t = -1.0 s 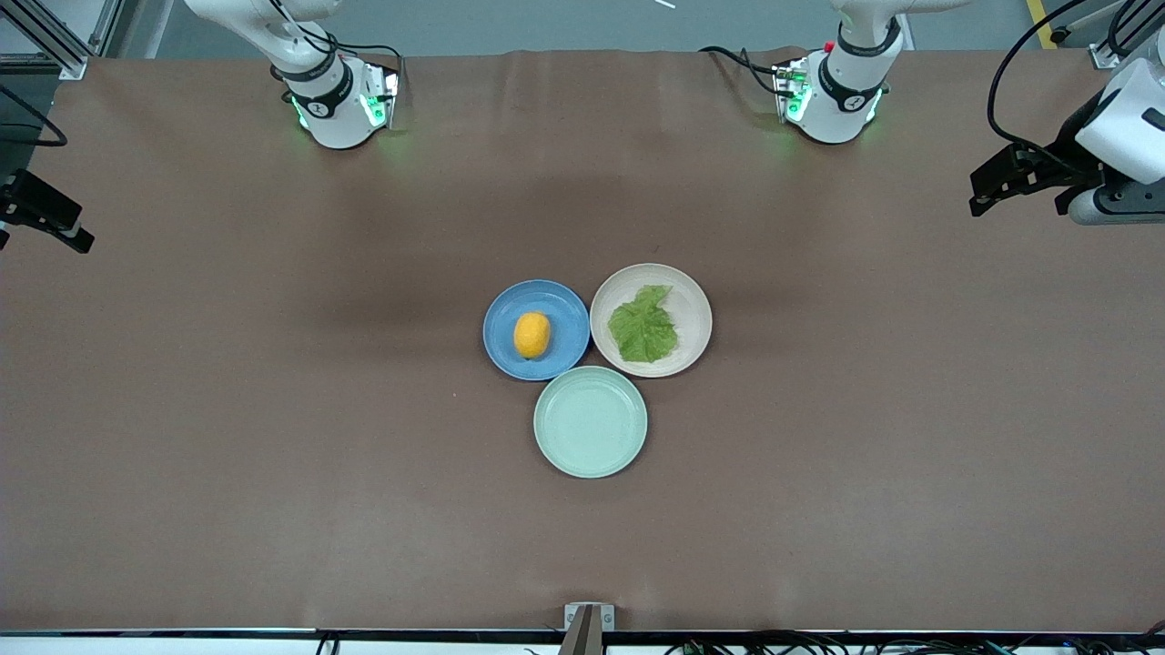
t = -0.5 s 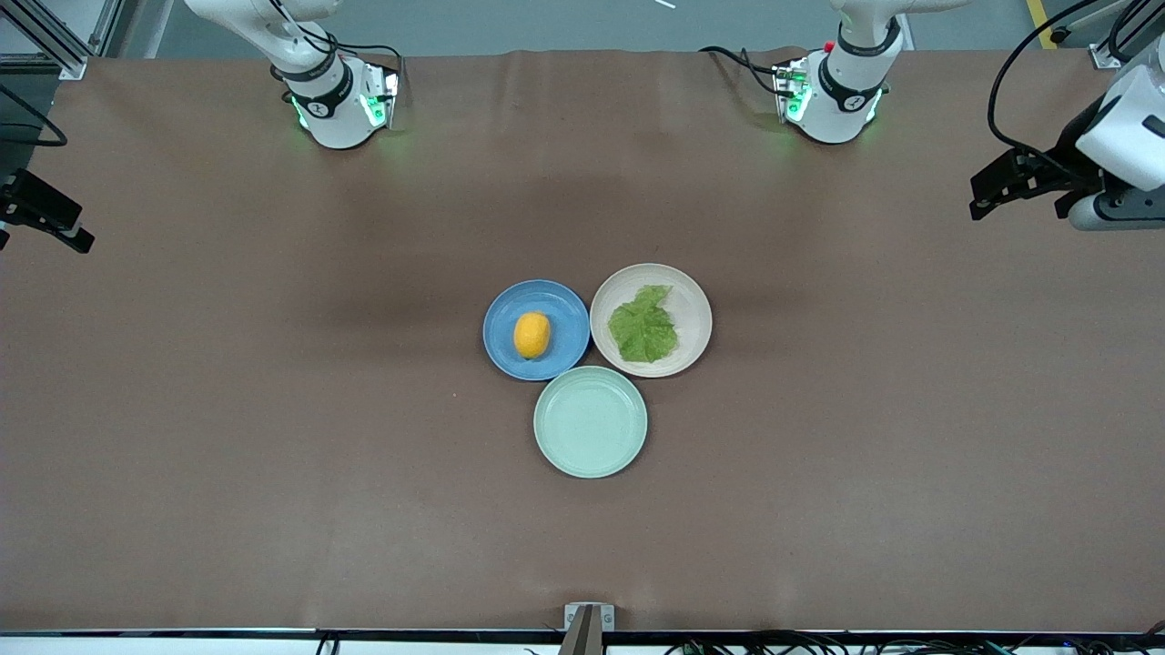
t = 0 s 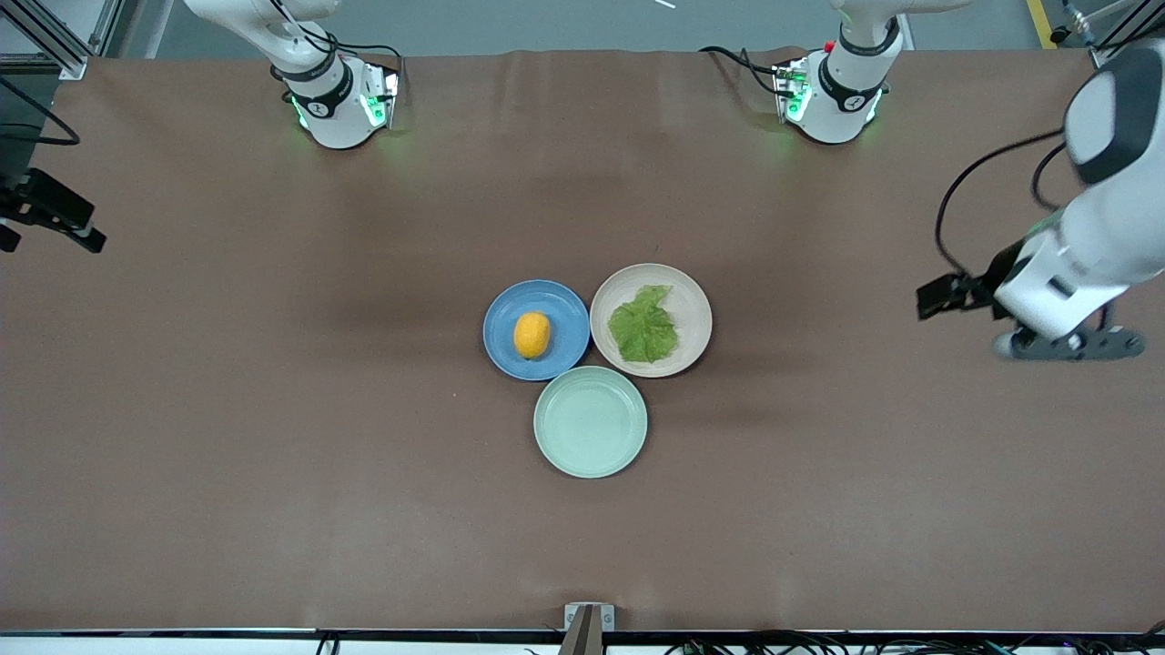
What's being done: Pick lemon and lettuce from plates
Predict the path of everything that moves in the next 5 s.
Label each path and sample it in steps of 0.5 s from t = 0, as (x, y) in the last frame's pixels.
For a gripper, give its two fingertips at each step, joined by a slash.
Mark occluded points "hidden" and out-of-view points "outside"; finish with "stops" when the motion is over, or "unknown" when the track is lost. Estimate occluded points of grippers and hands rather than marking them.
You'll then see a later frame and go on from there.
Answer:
yellow lemon: (531, 335) (531, 335) (531, 335) (531, 335) (531, 335) (531, 335) (531, 335) (531, 335) (430, 324) (303, 341) (236, 360)
green lettuce leaf: (643, 326) (643, 326) (643, 326) (643, 326) (643, 326) (661, 333) (738, 369) (805, 382) (819, 385) (817, 391) (814, 395)
robot's left gripper: (921, 315)/(989, 314) (823, 377)/(877, 366) (709, 379)/(751, 357) (660, 351)/(689, 326) (646, 330)/(663, 312) (655, 327)/(656, 326) (763, 372)/(765, 370) (819, 385)/(820, 383) (836, 388)/(837, 386) (831, 397)/(839, 385) (836, 421)/(861, 381)
robot's right gripper: (21, 245)/(101, 246) (214, 272)/(288, 257) (378, 293)/(441, 281) (469, 302)/(524, 299) (483, 316)/(533, 315) (501, 328)/(548, 328) (507, 330)/(550, 330) (515, 332)/(544, 332) (446, 312)/(480, 313) (255, 335)/(291, 335) (216, 352)/(249, 351)

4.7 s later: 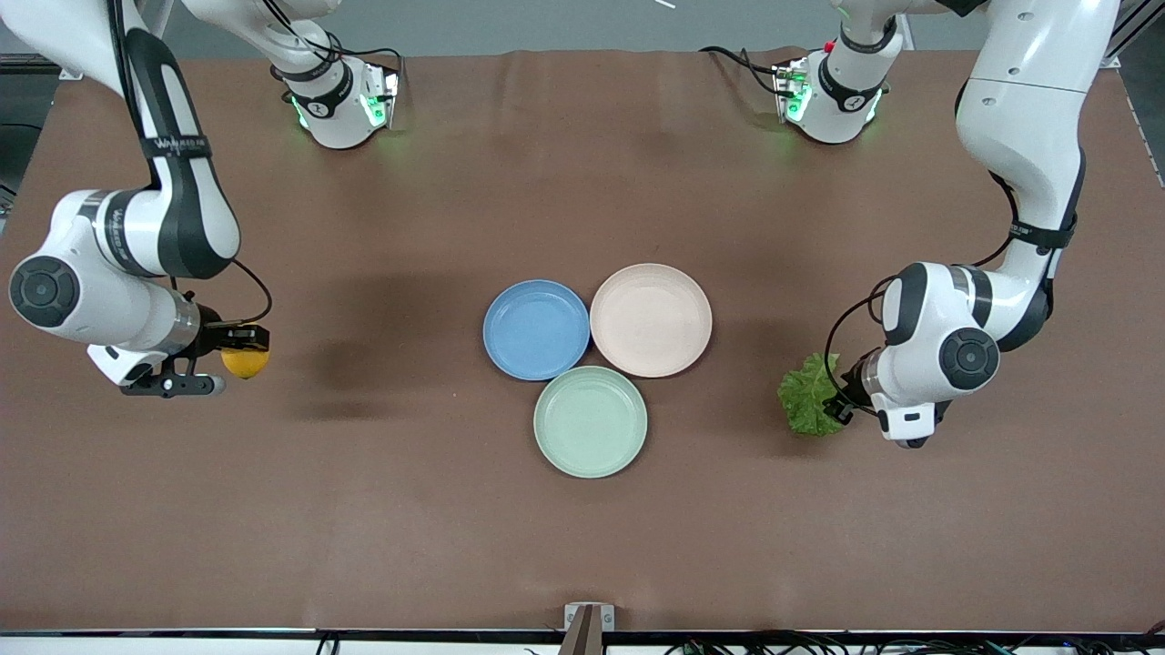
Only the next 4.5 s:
robot's left gripper: (829, 405)/(845, 381) (860, 423)/(885, 380) (957, 388)/(992, 342) (1084, 314)/(1148, 288) (1052, 262)/(1126, 243) (1012, 225)/(1090, 211) (975, 199)/(1048, 190) (954, 197)/(1027, 189) (972, 202)/(1048, 192) (967, 204)/(1044, 197)
robot's right gripper: (228, 345)/(262, 345) (208, 359)/(240, 357) (209, 363)/(239, 362) (198, 363)/(240, 363) (147, 334)/(205, 331) (97, 263)/(167, 257) (26, 243)/(108, 238) (16, 252)/(99, 246) stops

